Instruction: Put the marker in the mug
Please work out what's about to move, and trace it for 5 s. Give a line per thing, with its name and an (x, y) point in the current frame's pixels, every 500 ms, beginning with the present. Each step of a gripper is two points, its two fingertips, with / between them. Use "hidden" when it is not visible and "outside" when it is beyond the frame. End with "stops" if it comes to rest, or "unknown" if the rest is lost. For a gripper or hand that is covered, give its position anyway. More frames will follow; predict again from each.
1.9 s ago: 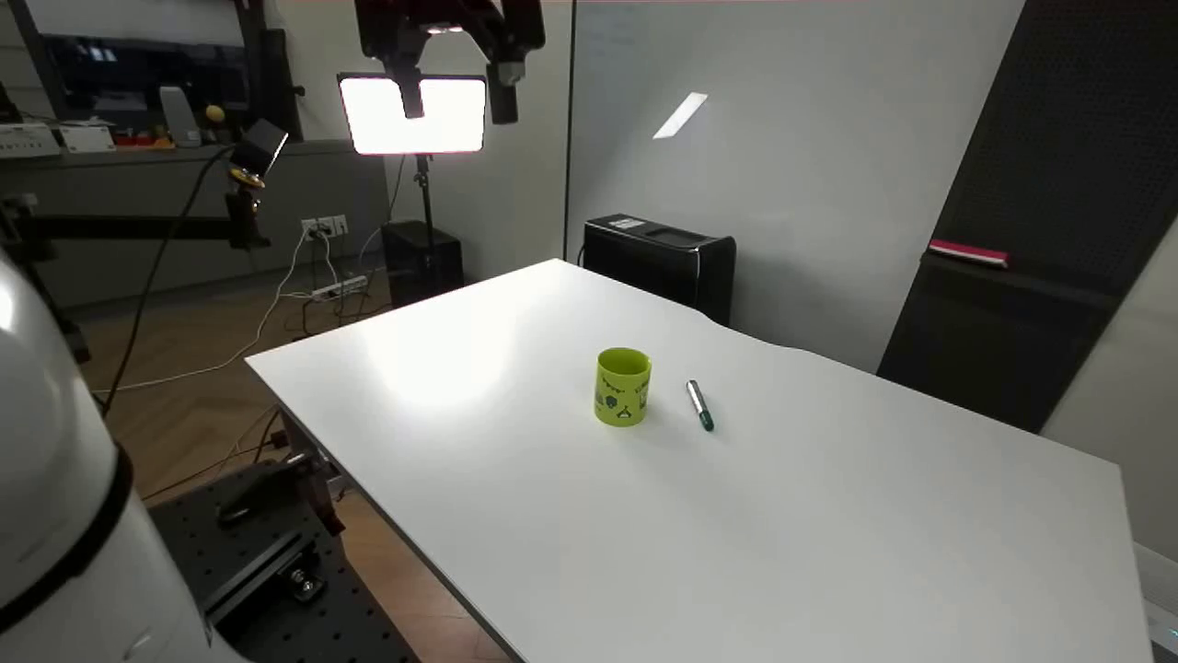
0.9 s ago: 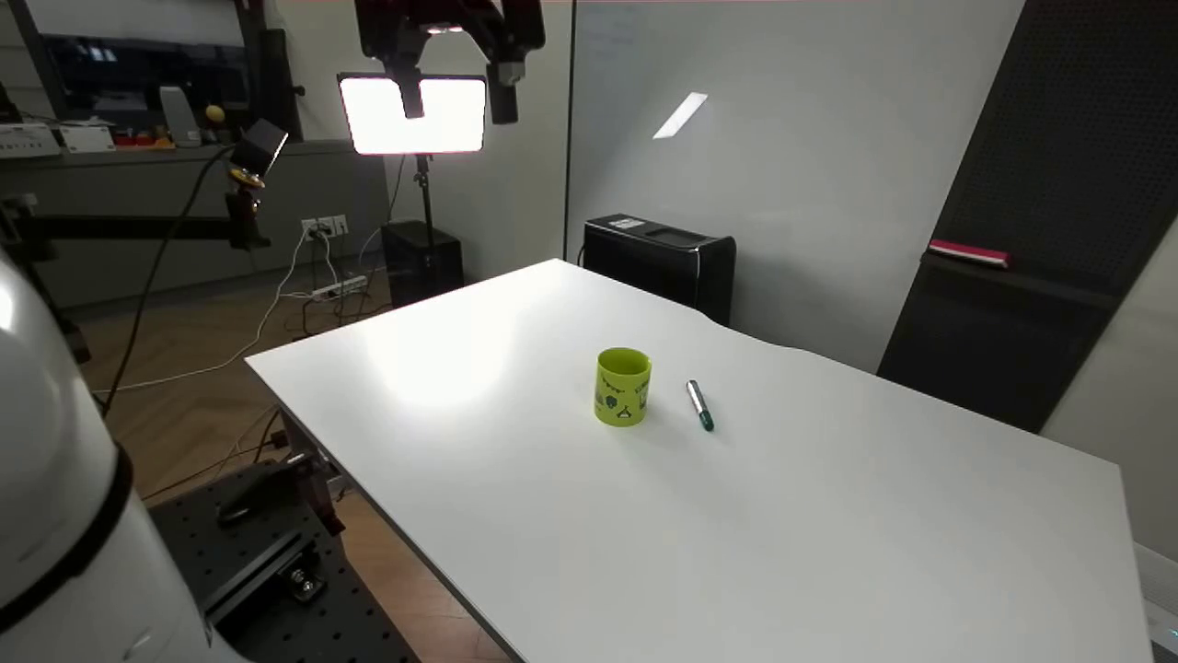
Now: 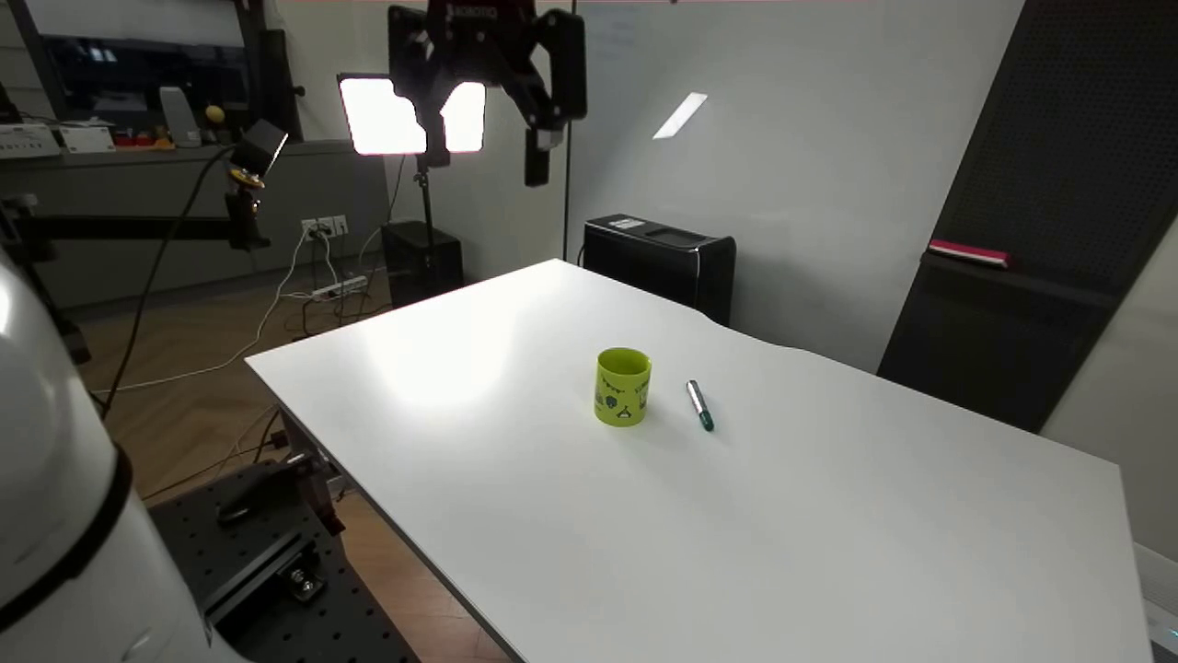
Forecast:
gripper: (535, 181)/(445, 164) (628, 293)/(537, 258) (732, 316)/(636, 284) (811, 312)/(712, 289) (808, 312)/(709, 289) (798, 326)/(702, 302) (781, 385)/(693, 359) (778, 407)/(701, 383) (775, 405)/(707, 387) (763, 395)/(701, 379) (759, 382)/(700, 374)

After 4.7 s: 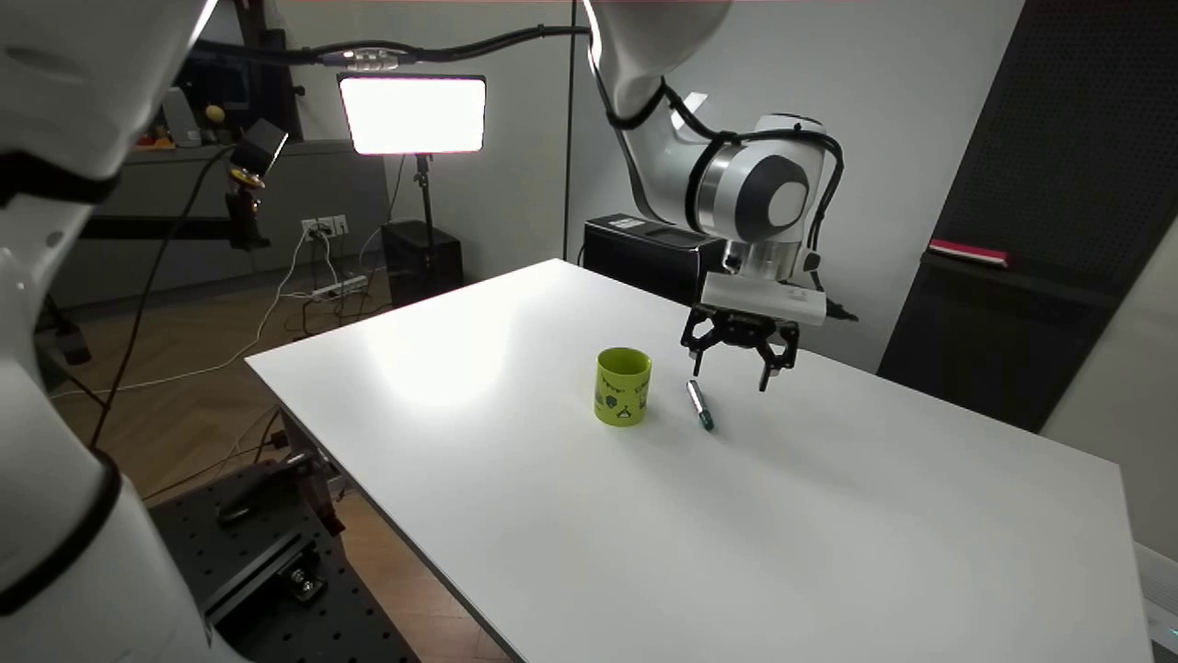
white marker with green cap: (699, 405) (699, 405) (699, 405) (699, 405) (699, 405) (699, 405) (699, 405) (699, 405) (699, 405) (710, 404) (721, 393)
gripper: (759, 388)/(699, 375) (758, 377)/(699, 372) (742, 380)/(685, 376) (734, 390)/(678, 387) (733, 395)/(677, 392) (731, 398)/(676, 394) (732, 403)/(676, 400) (730, 410)/(676, 408) (722, 415)/(685, 415) (714, 418)/(702, 417) (725, 413)/(713, 413)

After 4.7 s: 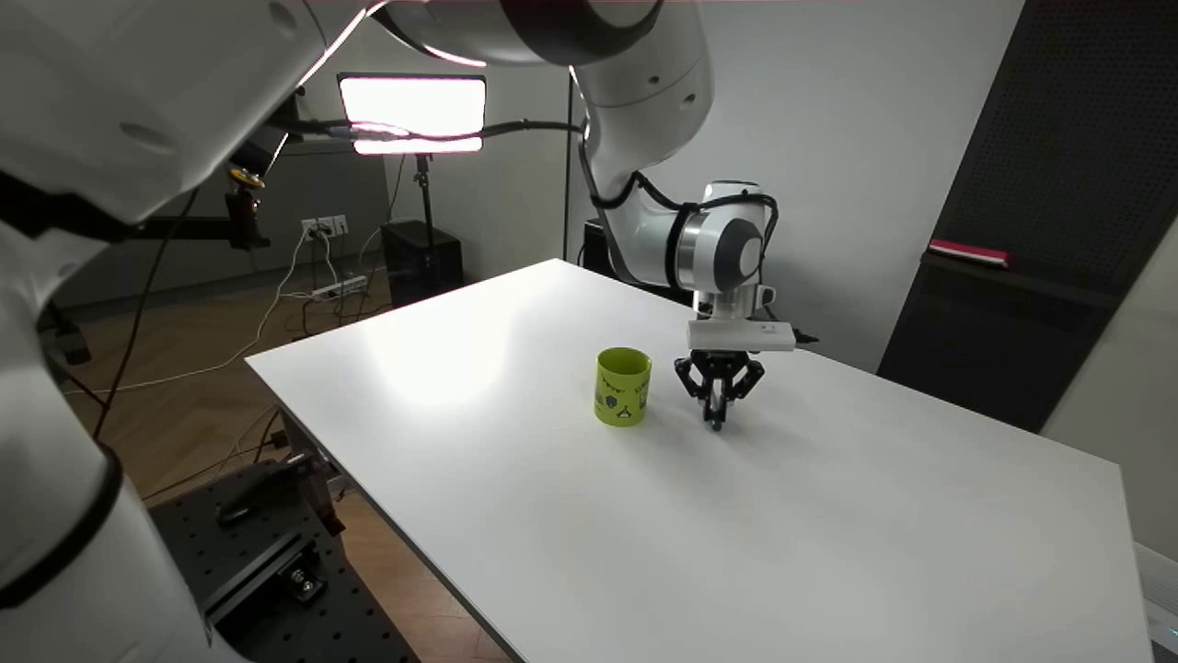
white marker with green cap: (716, 403) (725, 384) (717, 360) (702, 343) (685, 328) (666, 319) (655, 325) (653, 330) (650, 339) (645, 348) (640, 352)
gripper: (719, 419)/(708, 418) (728, 404)/(716, 403) (722, 385)/(709, 383) (701, 363)/(688, 359) (683, 346)/(671, 341) (662, 342)/(650, 335) (647, 349)/(636, 341) (645, 355)/(634, 347) (641, 364)/(630, 355) (634, 375)/(624, 367) (629, 379)/(619, 370)

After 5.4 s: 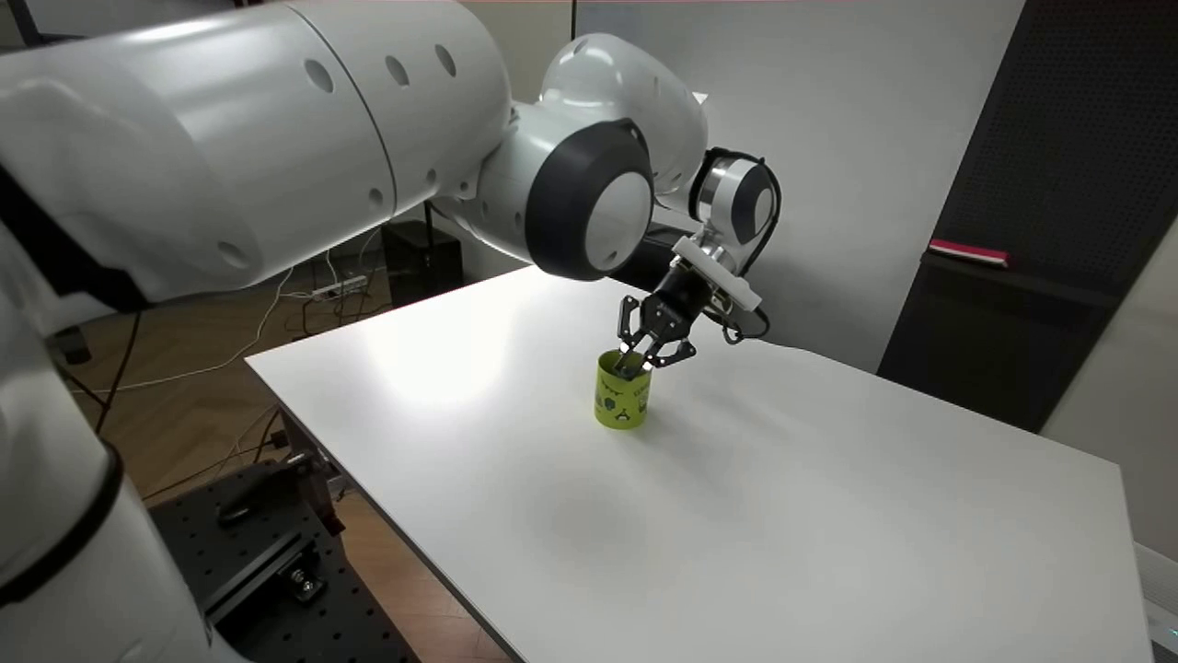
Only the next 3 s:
white marker with green cap: (637, 355) (633, 366) (625, 386) stops
gripper: (626, 381)/(616, 373) (630, 386)/(614, 372) (650, 386)/(610, 355) (680, 365)/(631, 334) (715, 344)/(664, 324) (723, 328)/(675, 311) (724, 325)/(678, 308)

